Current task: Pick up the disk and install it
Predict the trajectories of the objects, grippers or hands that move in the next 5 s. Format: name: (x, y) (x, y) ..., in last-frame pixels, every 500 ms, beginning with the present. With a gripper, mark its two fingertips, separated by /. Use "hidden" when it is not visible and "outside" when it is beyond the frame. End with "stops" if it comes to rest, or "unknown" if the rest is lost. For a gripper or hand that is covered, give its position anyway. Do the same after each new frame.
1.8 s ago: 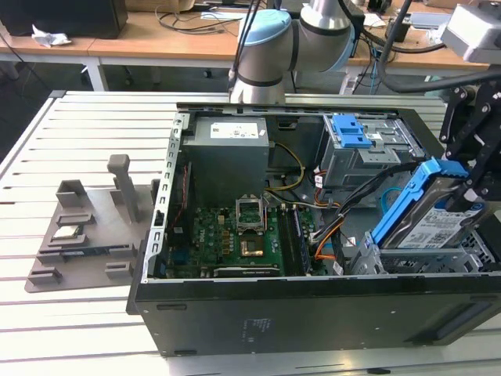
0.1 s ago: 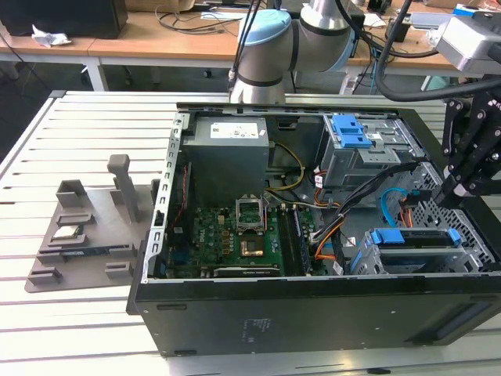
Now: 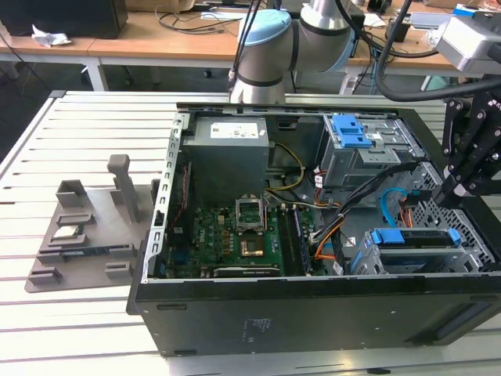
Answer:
black two-finger gripper: (445, 207)/(438, 198) (445, 207)/(438, 198) (445, 207)/(438, 198) (445, 207)/(439, 198) (448, 207)/(441, 198) (454, 205)/(447, 196) (459, 202)/(453, 193) (459, 195)/(453, 187) (457, 193)/(452, 185) (454, 194)/(450, 186) (453, 195)/(448, 187)

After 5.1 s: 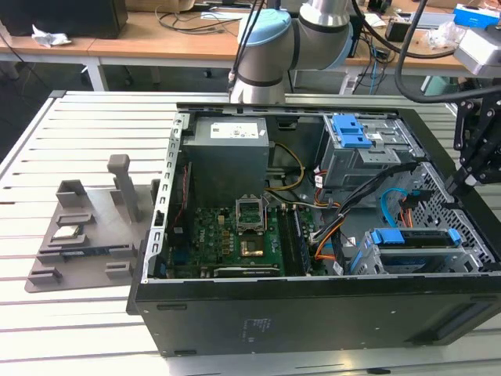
black two-finger gripper: (452, 195)/(448, 187) (451, 198)/(446, 189) (449, 199)/(444, 191) (443, 200)/(438, 191) (433, 195)/(429, 187) (426, 194)/(423, 186) (423, 193)/(420, 185) (423, 196)/(419, 188) (423, 199)/(418, 191) stops

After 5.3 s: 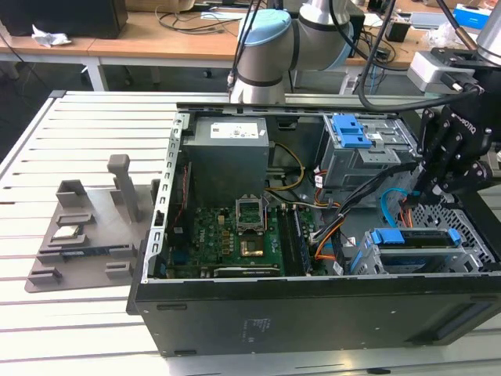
power cable with black connector: (412, 206) (412, 206) (415, 210) (420, 217) (421, 218) (422, 220) stops
black two-finger gripper: (422, 203)/(416, 193) (423, 202)/(419, 196) (426, 210)/(422, 206) (431, 226)/(427, 221) (431, 228)/(427, 224) (432, 231)/(428, 226) (432, 233)/(428, 229) (431, 235)/(427, 230) (434, 230)/(429, 223) (437, 224)/(432, 215) (441, 218)/(435, 210)

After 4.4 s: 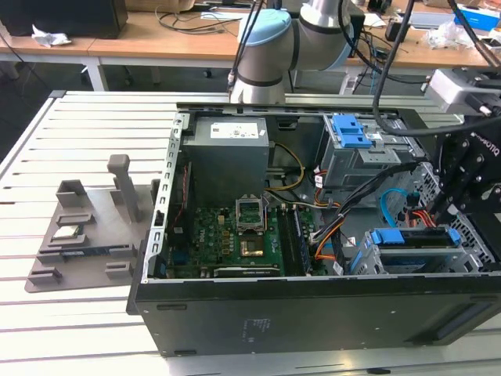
black two-finger gripper: (437, 225)/(431, 216) (440, 220)/(434, 211) (443, 214)/(437, 206) (447, 209)/(440, 201) (442, 206)/(436, 199) (432, 206)/(426, 198) (422, 205)/(416, 197) (416, 206)/(410, 199) (413, 209)/(408, 202) (413, 213)/(408, 208) (414, 218)/(410, 213)

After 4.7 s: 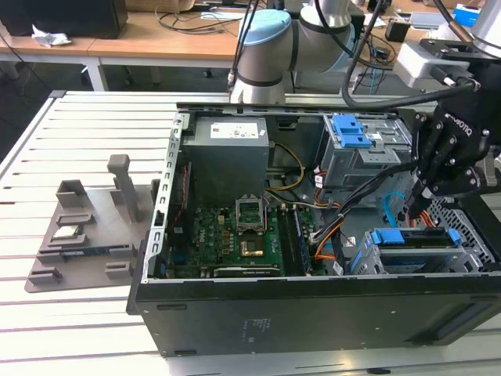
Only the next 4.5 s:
black two-finger gripper: (413, 215)/(409, 210) (414, 220)/(410, 215) (416, 225)/(412, 219) (417, 230)/(414, 224) (419, 234)/(415, 228) (417, 234)/(413, 228) (416, 234)/(413, 229) (420, 232)/(415, 224) (425, 214)/(420, 206) (428, 204)/(423, 196)

